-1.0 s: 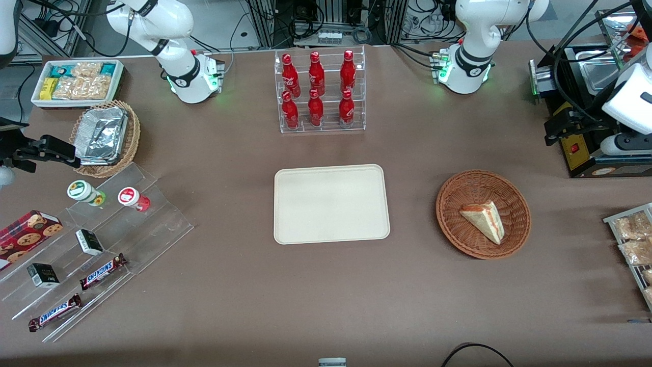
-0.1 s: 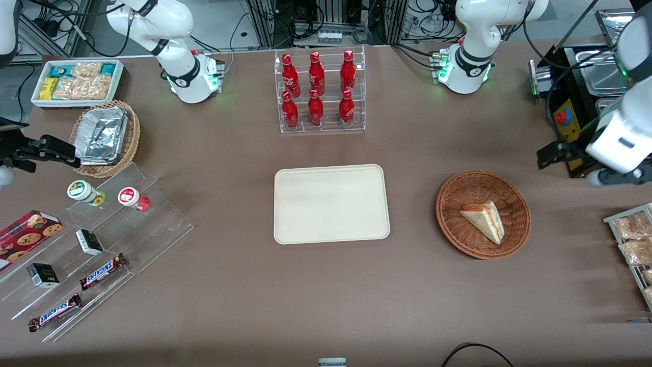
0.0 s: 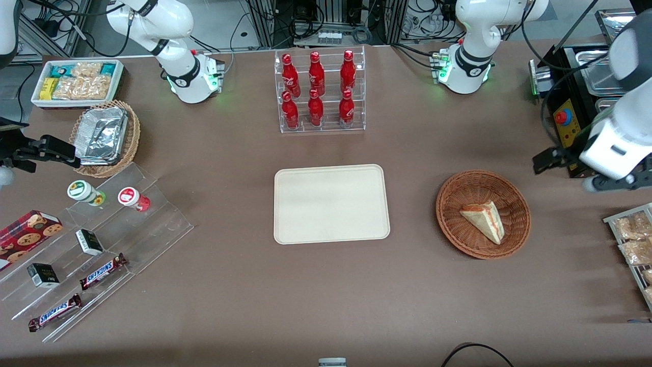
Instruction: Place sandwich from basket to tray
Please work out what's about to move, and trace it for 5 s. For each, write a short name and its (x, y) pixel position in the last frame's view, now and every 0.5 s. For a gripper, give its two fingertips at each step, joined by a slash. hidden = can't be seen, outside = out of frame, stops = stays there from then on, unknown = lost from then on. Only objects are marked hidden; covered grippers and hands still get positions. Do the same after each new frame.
triangular sandwich: (486, 220) (486, 220) (486, 220) (486, 220) (486, 220) (488, 222) (495, 208) (439, 206) (373, 201) (335, 200) (326, 199)
gripper: (536, 171)/(576, 166) (509, 199)/(539, 189) (484, 213)/(508, 198) (477, 217)/(499, 203) (478, 220)/(499, 206) (483, 220)/(492, 214) (494, 200)/(500, 197) (432, 186)/(439, 185) (367, 181)/(374, 180) (332, 186)/(337, 186) (324, 187)/(329, 188)

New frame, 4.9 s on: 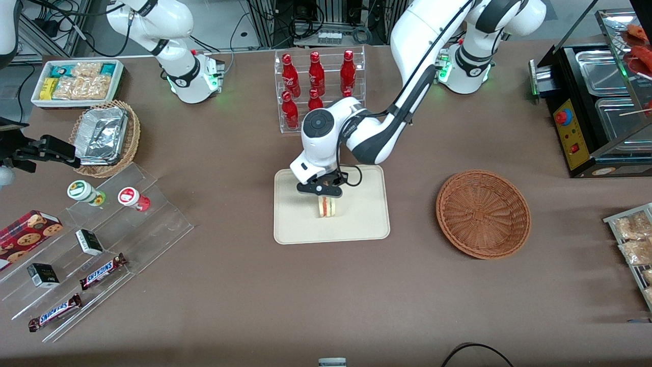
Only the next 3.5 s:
gripper: (324, 187)/(329, 187) (325, 188)/(330, 188) (320, 192)/(343, 193) (355, 192)/(388, 188) (423, 182)/(459, 172) (487, 155)/(528, 147) (528, 135)/(573, 132) (545, 126)/(590, 124)

